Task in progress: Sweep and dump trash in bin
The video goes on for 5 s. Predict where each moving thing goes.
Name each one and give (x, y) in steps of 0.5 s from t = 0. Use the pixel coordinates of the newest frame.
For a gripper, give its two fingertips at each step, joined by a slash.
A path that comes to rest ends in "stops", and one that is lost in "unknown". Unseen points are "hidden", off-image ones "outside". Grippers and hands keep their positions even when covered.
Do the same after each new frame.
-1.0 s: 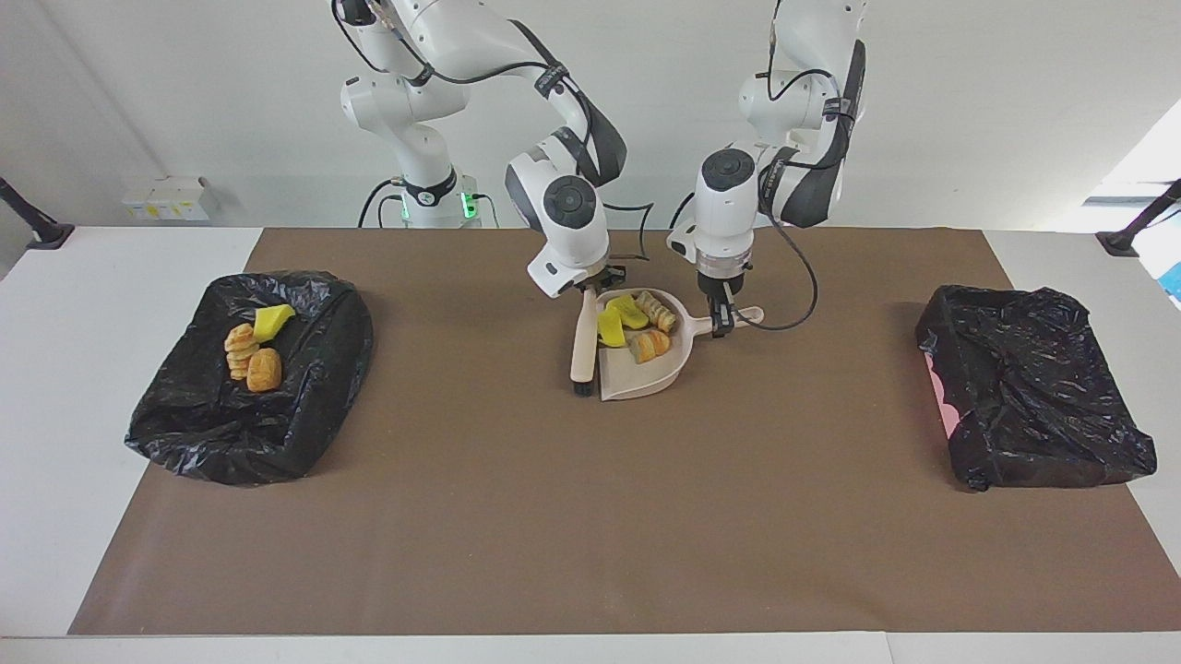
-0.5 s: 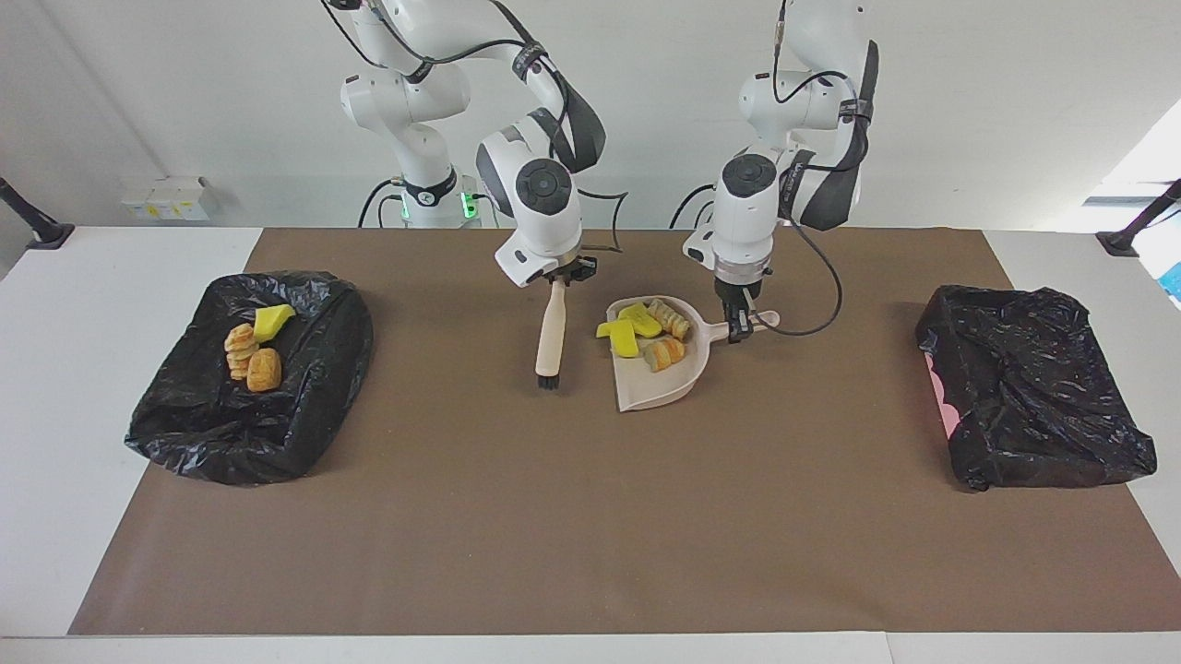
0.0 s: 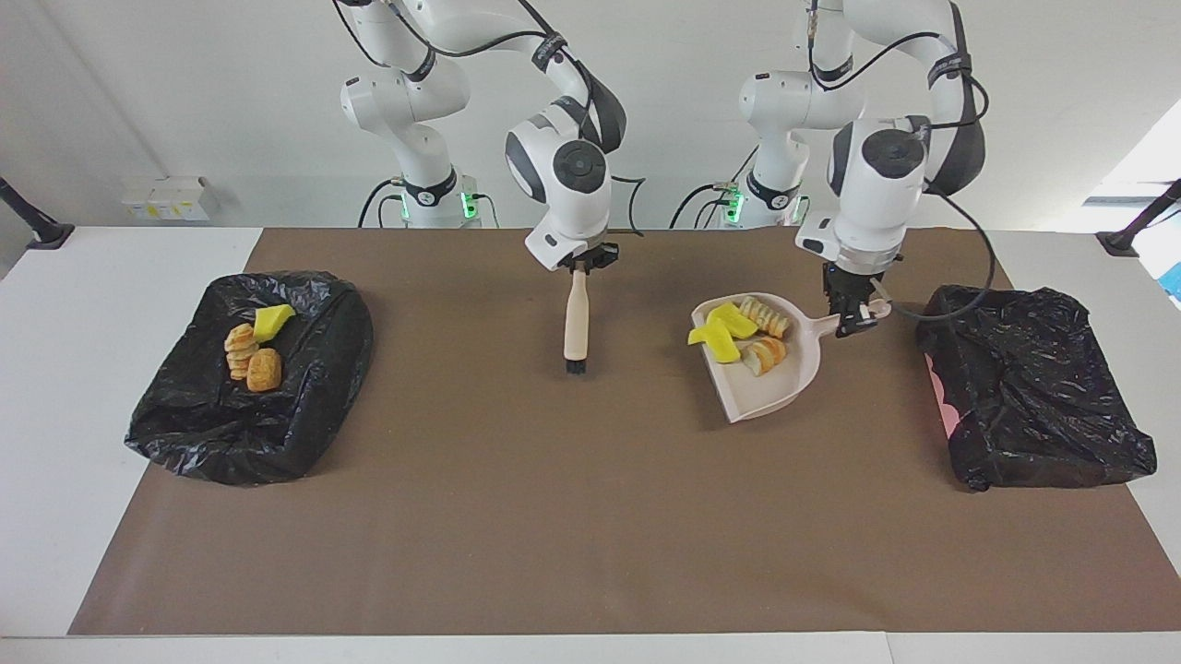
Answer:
beige dustpan: (766, 354) (887, 336) (1021, 327) (1094, 321) (1132, 318) (1145, 319) (1119, 316) (1007, 343) (912, 398) (796, 435) (715, 447)
beige hand brush: (576, 319) (620, 292) (629, 293) (631, 295) (630, 288) stops
yellow sponge: (716, 339) (842, 325) (975, 318) (1039, 316) (1042, 340) (1065, 359) stops
yellow and green sponge: (733, 319) (846, 300) (972, 294) (1051, 289) (1093, 286) (1029, 319) (1024, 324) hidden (1024, 325) stops
long ridged pastry: (762, 315) (881, 294) (1011, 286) (1093, 281) (1137, 277) (1038, 350) (1030, 354) hidden (1030, 354) stops
golden bread piece: (764, 354) (887, 336) (1021, 325) (1095, 322) (1108, 325) (1005, 330) (975, 334) hidden (972, 334) stops
robot's left gripper: (837, 322)/(845, 335) (960, 297)/(972, 310) (1099, 282)/(1117, 293) outside outside outside outside (1098, 292)/(1113, 306) (966, 332)/(985, 343) (818, 357)/(836, 363) (707, 366)/(725, 368)
robot's right gripper: (575, 270)/(587, 271) (611, 249)/(623, 249) (617, 251)/(629, 251) (621, 254)/(633, 253) (610, 247)/(653, 246) (578, 228)/(629, 231) (498, 237)/(556, 235) (374, 259)/(437, 251) (314, 264)/(379, 261) (253, 260)/(318, 259) (242, 249)/(309, 251)

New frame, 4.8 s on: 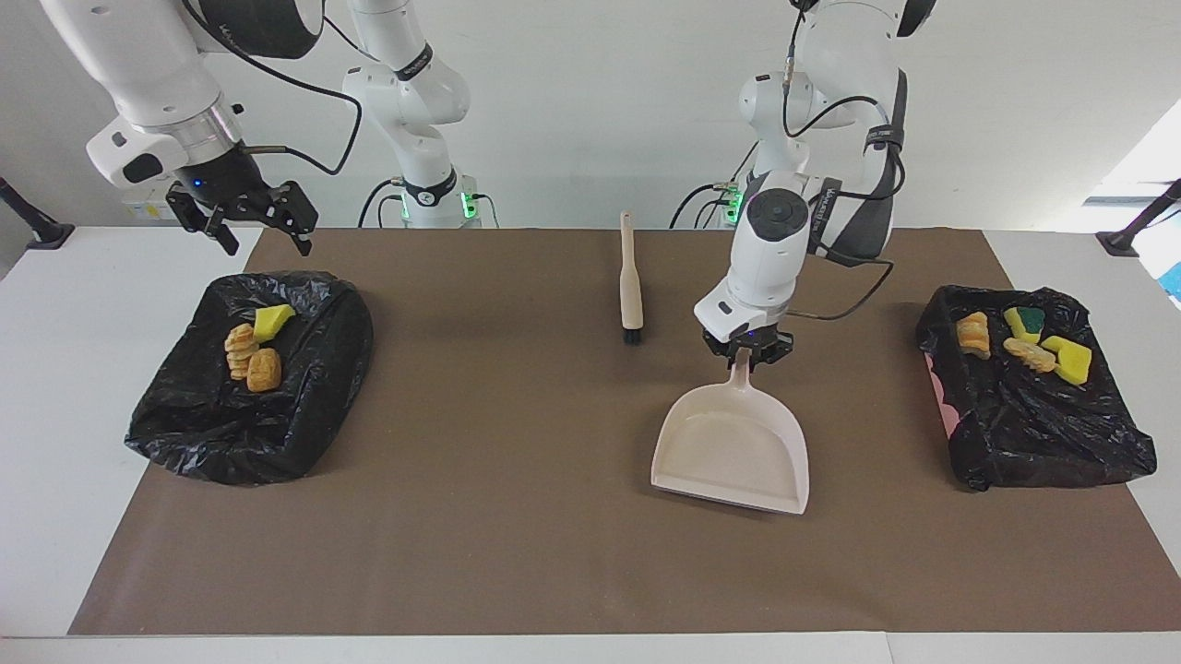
beige dustpan: (733, 443) (685, 454) (662, 462) stops
robot's left gripper: (734, 367)/(752, 369) (666, 370)/(683, 371) (646, 392)/(663, 393) (645, 393)/(666, 393) (660, 383)/(714, 383) (772, 322)/(833, 323) (856, 262)/(924, 267) (912, 219)/(983, 225) stops
robot's right gripper: (237, 250)/(304, 251) (243, 249)/(310, 251) (243, 249)/(310, 251) (243, 249)/(310, 251) (243, 249)/(310, 251) (243, 249)/(310, 251) (250, 250)/(317, 251) (334, 287)/(400, 278) (282, 283)/(350, 279) (247, 235)/(314, 237) (238, 232)/(305, 236)

